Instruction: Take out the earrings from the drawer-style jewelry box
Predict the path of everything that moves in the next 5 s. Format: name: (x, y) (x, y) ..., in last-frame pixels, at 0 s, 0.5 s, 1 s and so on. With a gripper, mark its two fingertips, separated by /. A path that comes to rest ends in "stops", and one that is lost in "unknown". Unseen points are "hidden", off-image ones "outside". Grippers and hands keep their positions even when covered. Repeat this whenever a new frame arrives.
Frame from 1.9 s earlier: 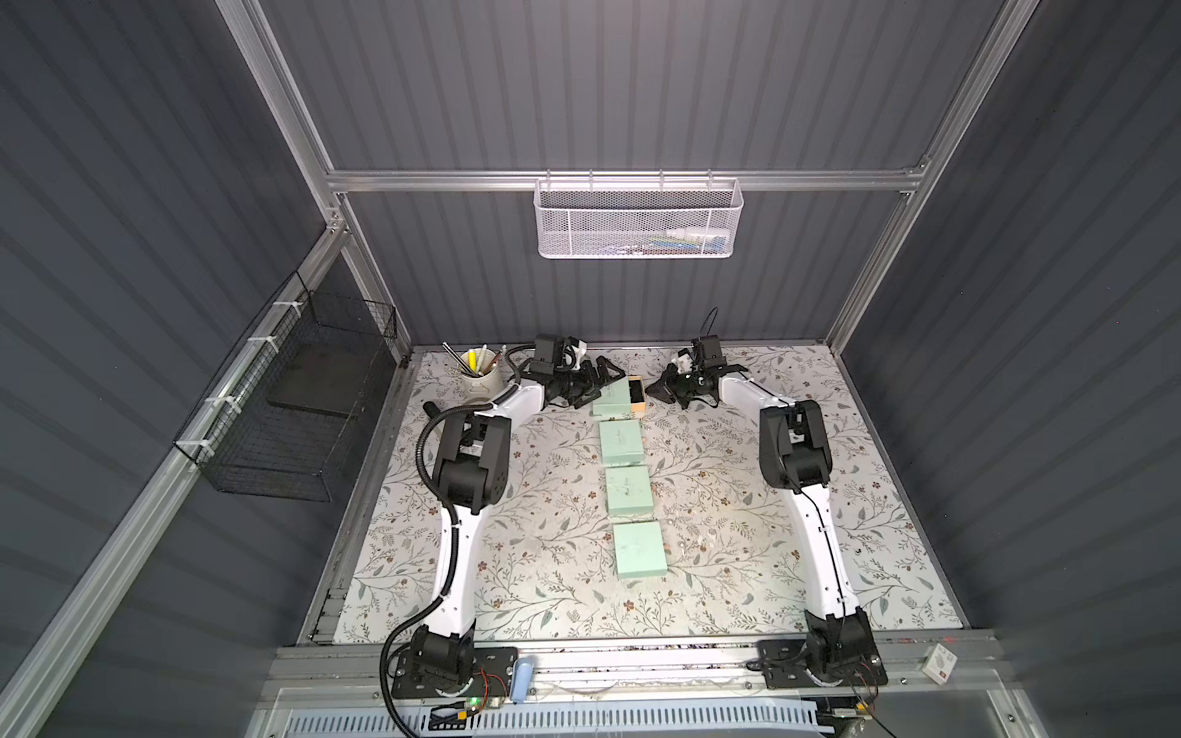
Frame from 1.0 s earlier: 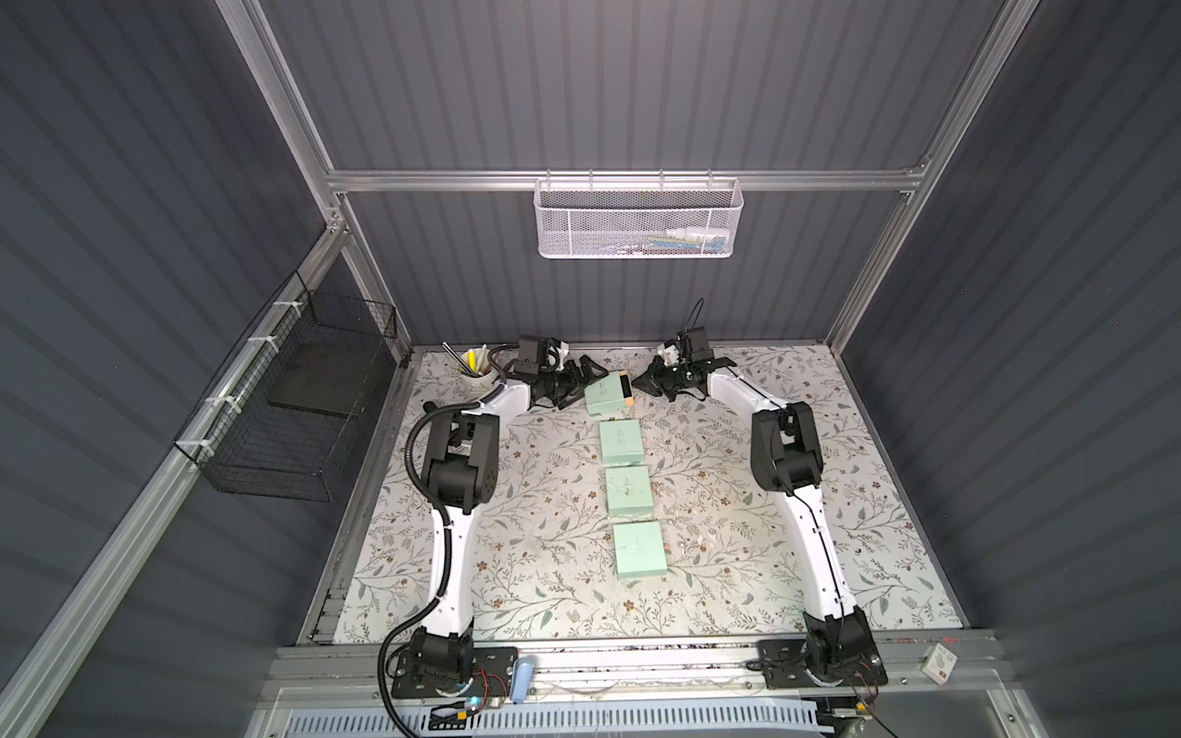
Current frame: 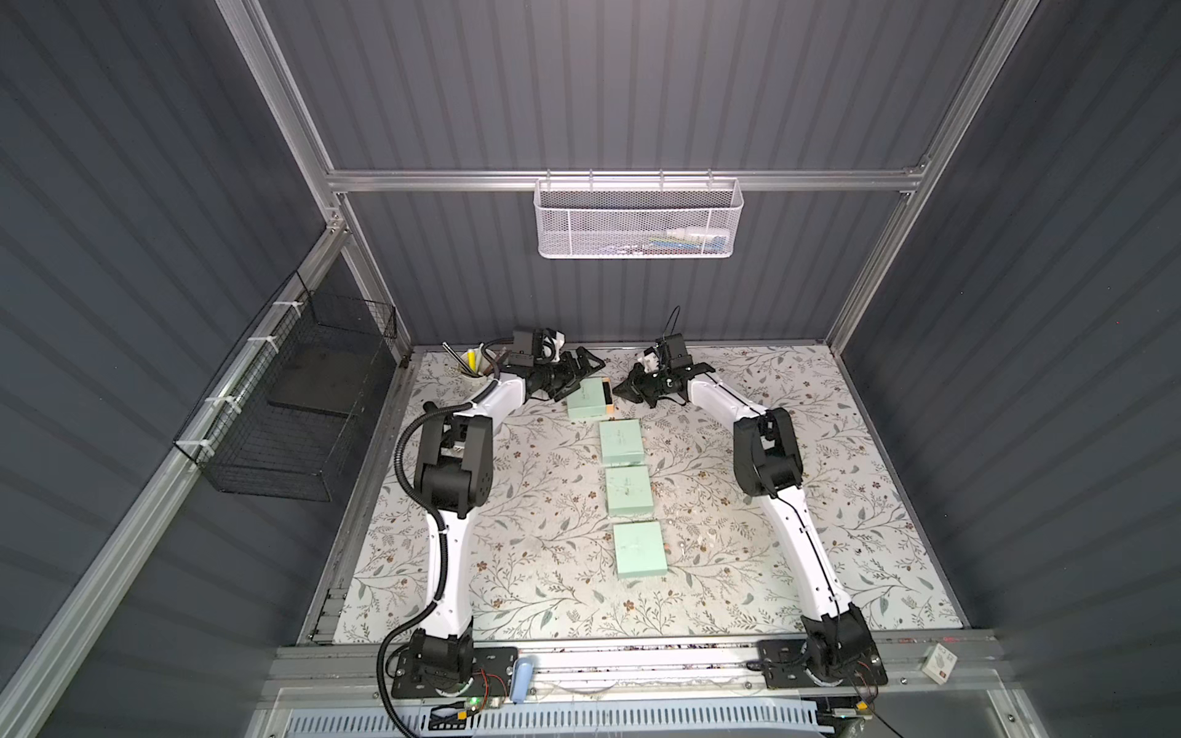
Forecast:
right gripper: (613, 389)/(614, 393) (620, 387)/(622, 391) (622, 387)/(624, 391) (628, 387)/(630, 391) (635, 385)/(637, 389) (638, 382)/(640, 385) (634, 354)/(636, 358) (620, 375)/(622, 378) (617, 378)/(618, 382) stops

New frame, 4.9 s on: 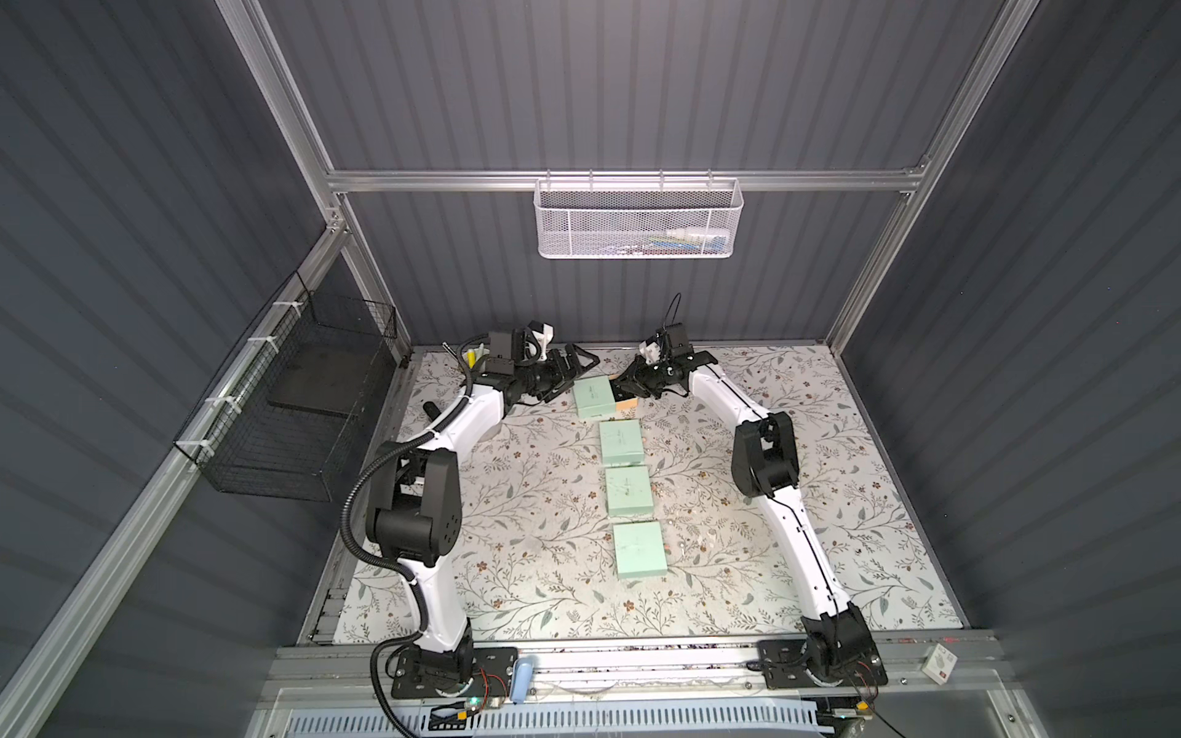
left gripper: (600, 360)/(574, 382) (600, 360)/(574, 382) (601, 363)/(576, 385) (605, 368)/(582, 391) (609, 371)/(587, 394) stops

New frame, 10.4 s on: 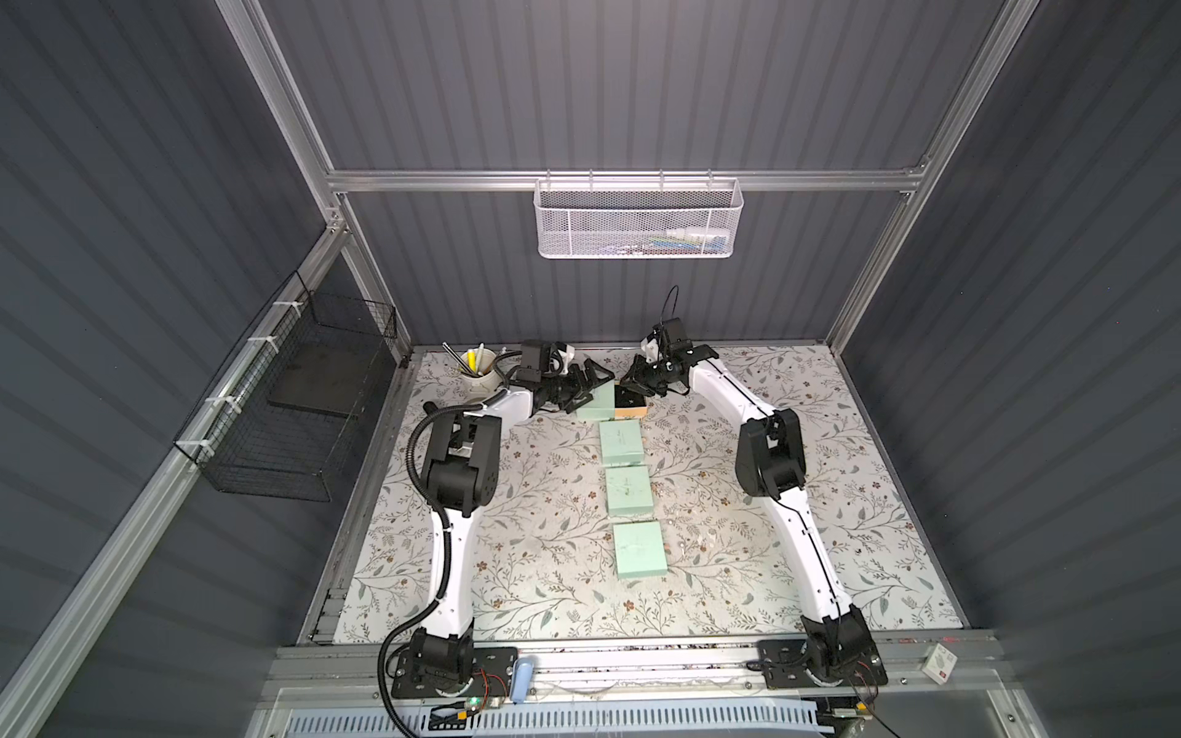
right gripper: (620, 382)/(622, 386) (618, 387)/(620, 391) (620, 389)/(622, 392) (623, 389)/(624, 392) (622, 382)/(624, 385) (621, 375)/(623, 379) (629, 383)/(632, 387) (641, 390)/(647, 395) stops

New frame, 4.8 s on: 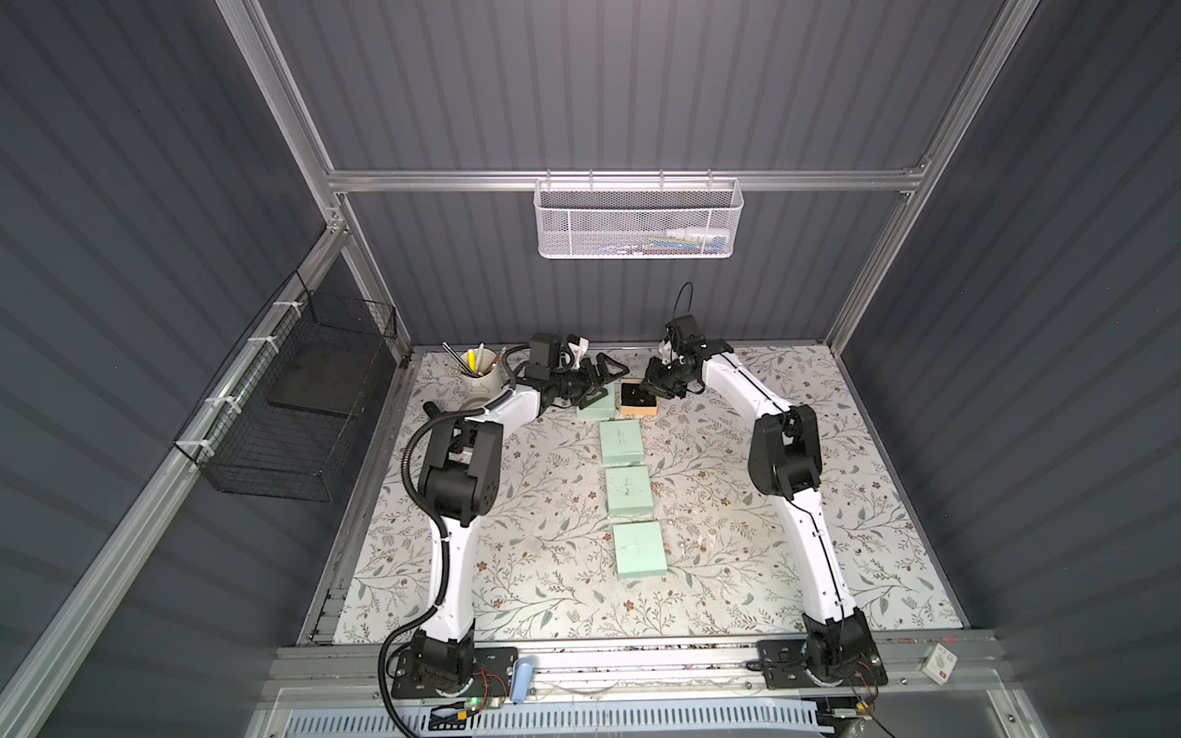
tan drawer with black lining: (638, 399) (644, 400) (646, 400) (644, 400) (656, 400) (690, 415) (715, 457) (733, 485) stops
left gripper: (629, 371)/(607, 393) (627, 376)/(605, 399) (627, 378)/(605, 400) (626, 375)/(605, 397) (626, 379)/(604, 401) (626, 374)/(603, 396) (627, 374)/(603, 397) (628, 382)/(603, 406) (635, 400)/(608, 420) (651, 429)/(619, 440) (650, 430)/(618, 441)
right gripper: (640, 387)/(648, 395) (648, 393)/(655, 400) (640, 389)/(648, 397) (633, 382)/(638, 389) (650, 388)/(655, 394) (687, 400)/(693, 405) (711, 442)/(716, 448) (727, 468)/(733, 474) stops

